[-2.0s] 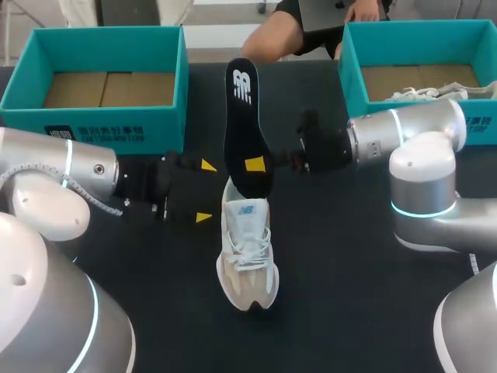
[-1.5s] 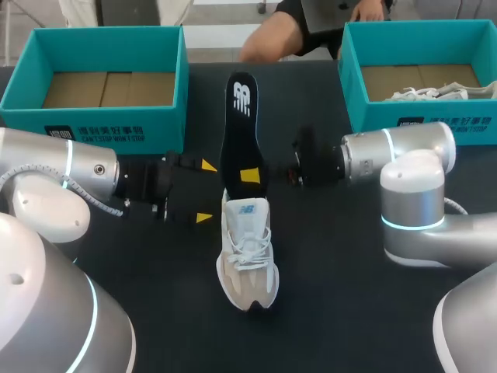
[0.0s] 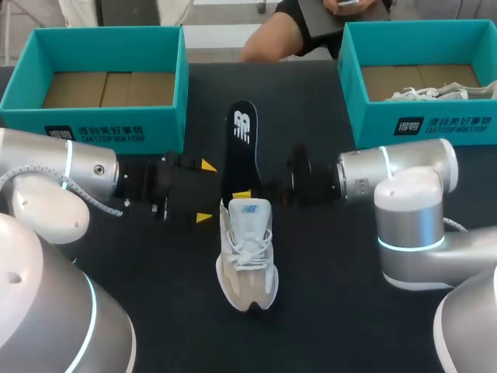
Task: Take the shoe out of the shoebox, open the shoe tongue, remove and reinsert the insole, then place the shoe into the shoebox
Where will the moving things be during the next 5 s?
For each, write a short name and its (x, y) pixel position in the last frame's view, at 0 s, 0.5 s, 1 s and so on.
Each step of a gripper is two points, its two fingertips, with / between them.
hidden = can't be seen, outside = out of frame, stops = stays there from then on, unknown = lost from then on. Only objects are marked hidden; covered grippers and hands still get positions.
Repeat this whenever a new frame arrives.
black insole: (242, 171) (243, 181) (244, 191) (245, 194) (245, 195) (245, 204) (245, 214) (246, 222) (246, 229) (246, 236) (246, 240)
robot's right gripper: (234, 203)/(236, 196) (234, 190)/(235, 186) (237, 214)/(237, 213) (236, 201)/(238, 196) (240, 193)/(241, 192) (237, 211)/(237, 211) (240, 192)/(240, 190) (238, 218)/(238, 217) (239, 202)/(240, 199) (241, 208)/(241, 208) (235, 208)/(236, 206)

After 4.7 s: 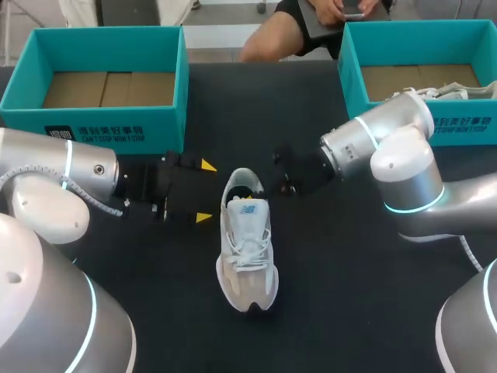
robot's left gripper: (213, 177)/(210, 217) (213, 177)/(210, 217) (213, 177)/(210, 217) (213, 177)/(210, 217) (213, 175)/(208, 215) (174, 135)/(164, 177) (128, 103)/(117, 146) (123, 100)/(112, 143) stops
robot's right gripper: (237, 213)/(237, 213) (234, 204)/(235, 201) (227, 181)/(227, 174) (254, 170)/(256, 168) (251, 172)/(251, 172) (255, 185)/(255, 185) (250, 189)/(250, 189) (247, 201)/(247, 201) (243, 214)/(243, 214) (247, 207)/(247, 207) (246, 209)/(246, 209)

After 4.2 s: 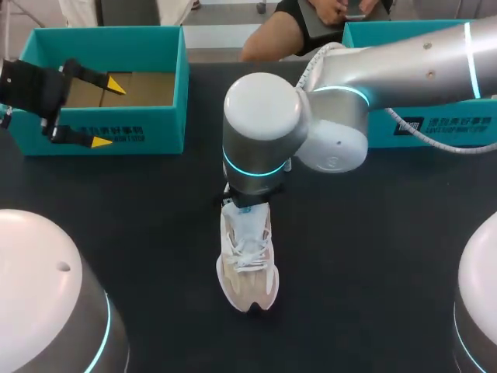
robot's right gripper: (245, 217)/(245, 217) (248, 204)/(248, 204) (244, 212)/(244, 212) (245, 205)/(245, 205) (243, 216)/(243, 216) (239, 225)/(251, 225) (225, 226)/(266, 224) (225, 217)/(268, 215) (223, 209)/(268, 205) (235, 225)/(250, 224) (243, 226)/(254, 225)

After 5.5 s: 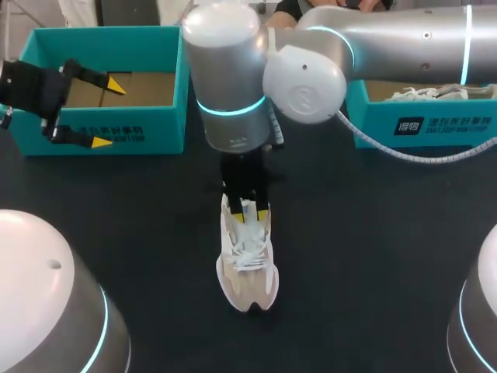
white sneaker: (247, 242) (247, 242) (247, 242) (247, 242) (247, 242) (247, 242) (247, 239) (247, 224) (249, 191) (251, 158) (299, 109)
black insole: hidden hidden (247, 244) (247, 244) (247, 244) (247, 244) (247, 241) (247, 225) (249, 193) (251, 160) (299, 112)
robot's right gripper: (244, 224)/(257, 222) (245, 208)/(264, 200) (228, 211)/(257, 179) (234, 181)/(248, 144) (234, 176)/(241, 141) (244, 196)/(244, 162) (248, 196)/(247, 175) (246, 180)/(247, 174) (251, 127)/(252, 121) (245, 106)/(245, 99) (275, 73)/(276, 67)

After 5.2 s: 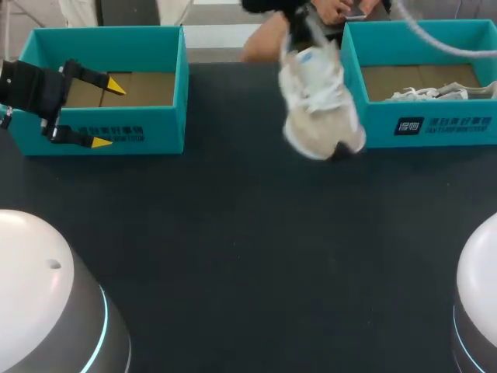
white sneaker: (318, 90) (345, 80) (351, 78) (433, 53) (444, 40) (456, 36) (474, 26) (469, 15) (455, 12) (448, 6) (441, 0)
black insole: (318, 93) (345, 83) (351, 82) (433, 56) hidden hidden hidden hidden hidden hidden hidden
robot's right gripper: (308, 51)/(308, 46) (354, 42)/(355, 37) (363, 39)/(365, 34) (431, 12)/(432, 7) (446, 6)/(447, 0) outside outside outside outside outside outside

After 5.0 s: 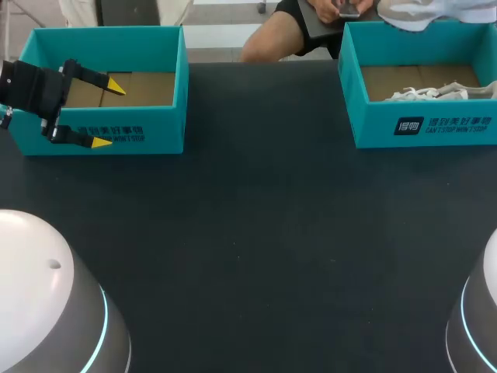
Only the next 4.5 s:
white sneaker: (441, 0) (431, 28) (427, 47) (423, 54) (420, 62) (419, 67) stops
robot's right gripper: outside (490, 28)/(495, 27) (483, 44)/(490, 43) (474, 55)/(480, 54) (471, 63)/(477, 62) (468, 69)/(474, 68) (467, 73)/(473, 72) (459, 72)/(482, 70) (453, 62)/(485, 61) (456, 50)/(493, 48)

